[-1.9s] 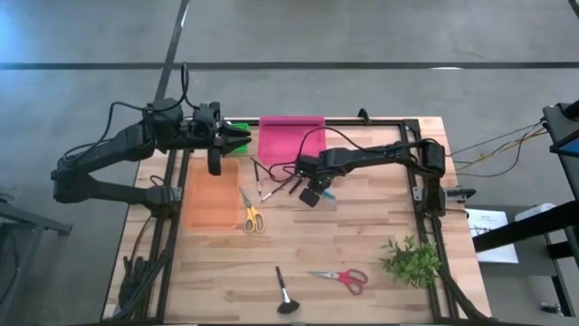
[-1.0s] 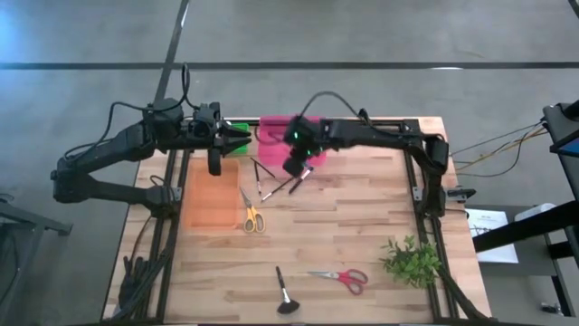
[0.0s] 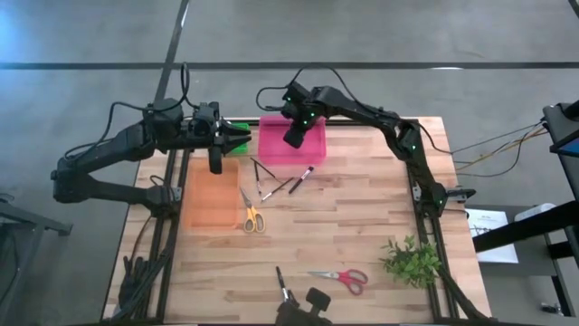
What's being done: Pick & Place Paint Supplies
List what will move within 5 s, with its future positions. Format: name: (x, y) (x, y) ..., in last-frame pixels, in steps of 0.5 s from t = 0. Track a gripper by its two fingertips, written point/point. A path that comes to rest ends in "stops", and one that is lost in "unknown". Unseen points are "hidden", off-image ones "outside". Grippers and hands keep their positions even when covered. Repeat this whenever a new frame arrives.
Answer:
robot's left gripper: (251, 133)/(251, 138) (251, 133)/(251, 139) (251, 138)/(251, 144) (251, 143)/(250, 149) (250, 149)/(249, 156) stops
robot's right gripper: (294, 132)/(294, 131) (297, 121)/(302, 114) (303, 158)/(307, 149) (324, 225)/(328, 215) (332, 273)/(333, 261) (346, 288)/(348, 276) (354, 279)/(356, 266) (351, 277)/(351, 264) (349, 274)/(348, 262) (348, 272)/(347, 260) (346, 270)/(346, 270)

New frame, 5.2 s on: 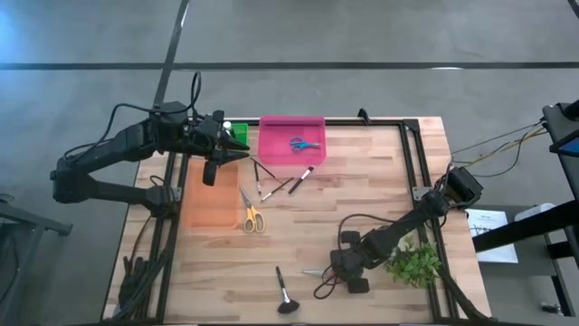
red scissors: (336, 274) (324, 220) (313, 166) (301, 137) (299, 132) (299, 139) stops
robot's left gripper: (250, 149)/(249, 156) (250, 150)/(249, 156) (249, 148)/(249, 154) (248, 138)/(249, 144) (248, 135)/(249, 141) (248, 135)/(249, 140) (247, 160)/(247, 165) (254, 220)/(254, 225) (265, 221)/(270, 220) (260, 221)/(264, 217) (264, 217)/(268, 214)
robot's right gripper: (345, 269)/(345, 269) (328, 243)/(328, 243) (314, 168)/(314, 168) (306, 128)/(306, 128) (305, 124)/(305, 124) (308, 131)/(308, 129) (300, 115)/(302, 105) (305, 108)/(308, 99) (315, 120)/(318, 112) (324, 115)/(328, 106) (324, 113)/(328, 104)

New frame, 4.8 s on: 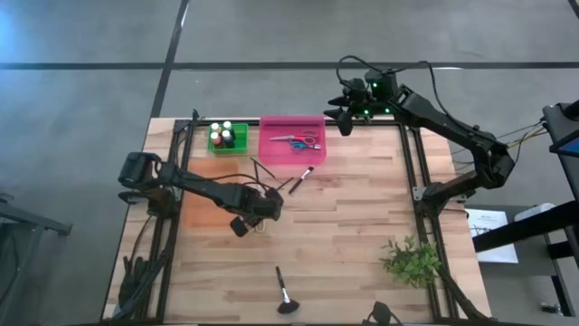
yellow scissors: (252, 213) (252, 213) (252, 213) (252, 213) (252, 213) (253, 214) (261, 202) hidden (281, 140) (284, 140) (287, 140)
robot's left gripper: (263, 218)/(267, 214) (263, 219)/(267, 215) (260, 216)/(264, 213) (260, 216)/(264, 212) (261, 220)/(264, 217) (263, 217)/(263, 217) (272, 208)/(272, 208) (290, 187)/(291, 187) (271, 156)/(271, 156) (273, 151)/(273, 152) (278, 137)/(277, 144)
robot's right gripper: (323, 112)/(327, 104) (324, 113)/(328, 105) (324, 116)/(327, 107) (324, 117)/(327, 107) (324, 118)/(327, 108) (324, 119)/(327, 110) (324, 119)/(327, 110) (325, 117)/(329, 108) (331, 112)/(335, 104) (335, 108)/(340, 103) (334, 112)/(339, 107)

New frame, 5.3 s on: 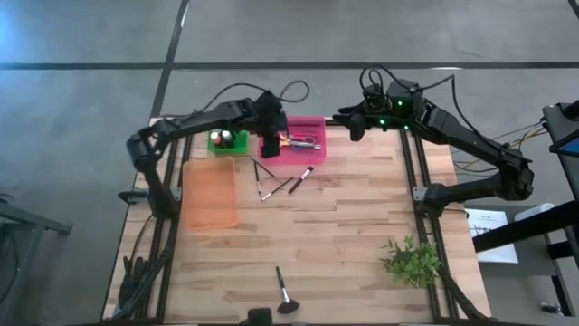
robot's left gripper: (279, 129)/(280, 140) (264, 183)/(264, 188) (248, 205)/(248, 206) (240, 210)/(240, 210) (236, 220)/(236, 220) (254, 213)/(254, 214) (269, 196)/(270, 202) (264, 198)/(265, 202) (258, 201)/(260, 204) (263, 200)/(264, 204) (260, 207)/(260, 207)

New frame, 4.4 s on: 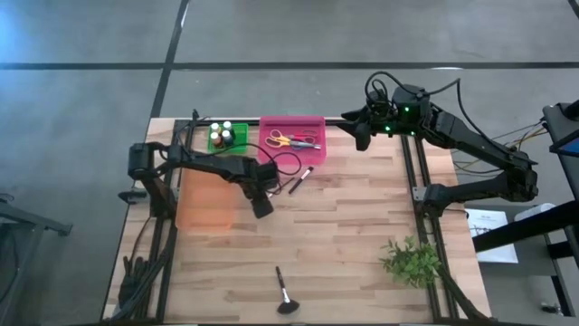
thin black paintbrush: (279, 189) (283, 190) (287, 191) hidden hidden hidden hidden (189, 200) (189, 200) (189, 200) (213, 199)
robot's left gripper: (262, 201)/(263, 204) (260, 206)/(260, 206) (267, 206)/(267, 206) (231, 190)/(231, 190) (207, 197)/(207, 197) (208, 201)/(216, 203) (249, 200)/(253, 200) (258, 197)/(262, 197) stops

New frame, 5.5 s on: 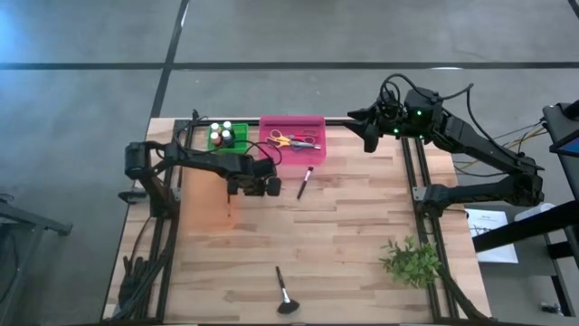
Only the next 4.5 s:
robot's left gripper: (262, 195)/(262, 195) (265, 190)/(265, 190) (267, 186)/(272, 184) (284, 178)/(289, 176) (296, 175)/(300, 172) (277, 181)/(282, 177) (275, 189)/(278, 184) (267, 192)/(271, 187) (263, 194)/(267, 190) (261, 191)/(265, 186)

